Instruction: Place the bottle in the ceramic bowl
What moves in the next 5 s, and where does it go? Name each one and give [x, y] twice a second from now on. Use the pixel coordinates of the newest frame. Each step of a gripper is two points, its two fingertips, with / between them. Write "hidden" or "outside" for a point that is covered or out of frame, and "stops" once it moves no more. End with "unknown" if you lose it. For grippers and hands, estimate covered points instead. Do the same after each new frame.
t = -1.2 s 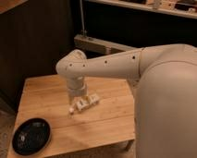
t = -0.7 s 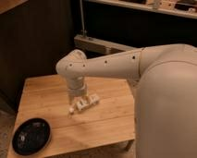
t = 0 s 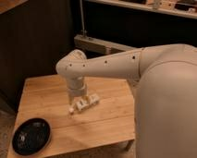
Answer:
robot's right gripper: [70, 103]/[89, 101] [70, 103]/[89, 101] [70, 102]/[89, 98] [69, 101]/[84, 88] [73, 97]/[82, 81] [76, 96]/[85, 81] [74, 99]/[81, 82] [86, 102]/[82, 84] [89, 100]/[83, 83] [89, 103]/[81, 90] [87, 108]/[79, 95]

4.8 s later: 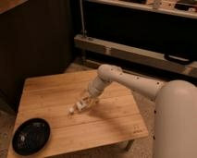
small clear bottle with white label and cap: [86, 104] [83, 105] [80, 105] [78, 106] [65, 105] [53, 103] [40, 101] [25, 112] [10, 123] [9, 141] [13, 142]
robot's right gripper: [88, 107]/[80, 94] [85, 108]/[77, 96] [77, 106]/[75, 104] [75, 107]/[74, 106] [65, 105]/[64, 104] [46, 100]/[45, 99] [41, 101]/[39, 100] [34, 104]/[33, 103] [9, 124]/[8, 123] [4, 145]/[2, 144] [21, 149]/[5, 141]

